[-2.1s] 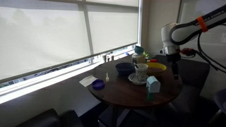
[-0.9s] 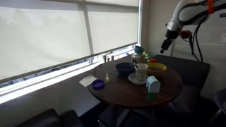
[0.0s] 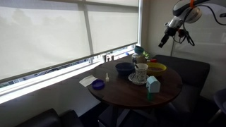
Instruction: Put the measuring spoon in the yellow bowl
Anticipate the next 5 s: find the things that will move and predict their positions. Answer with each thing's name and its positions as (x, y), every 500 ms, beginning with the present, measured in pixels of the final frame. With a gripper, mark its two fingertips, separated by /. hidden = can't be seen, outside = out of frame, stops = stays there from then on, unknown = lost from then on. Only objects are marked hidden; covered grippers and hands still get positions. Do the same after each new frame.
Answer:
gripper: (161, 48)/(160, 47) (162, 51)/(162, 49) (163, 51)/(164, 51) (157, 55)/(160, 51) (153, 54)/(155, 49) (152, 53)/(153, 49) (148, 56)/(150, 52) (147, 58)/(151, 53) (149, 56)/(153, 50) (150, 54)/(154, 49) (150, 53)/(152, 51)

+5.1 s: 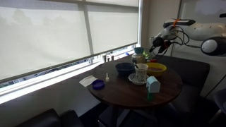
teal measuring spoon: (141, 51) (140, 50) (140, 50) (140, 50) (140, 50) (140, 50) (140, 50) (140, 50) (141, 47) (147, 44) (154, 50)
gripper: (150, 53)/(151, 51) (149, 53)/(152, 50) (148, 52)/(153, 46) (148, 53)/(152, 47) (148, 52)/(150, 45) (148, 52)/(149, 43) (147, 52)/(148, 46) (147, 50)/(147, 48) (147, 49)/(147, 49) (159, 43)/(159, 42) (170, 47)/(170, 46)

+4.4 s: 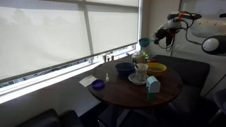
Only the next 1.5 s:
teal measuring spoon: (146, 42) (153, 49) (160, 55) (166, 61)
gripper: (155, 44)/(156, 43) (168, 45)/(168, 45) (179, 53)/(179, 52) (179, 58)/(179, 57)

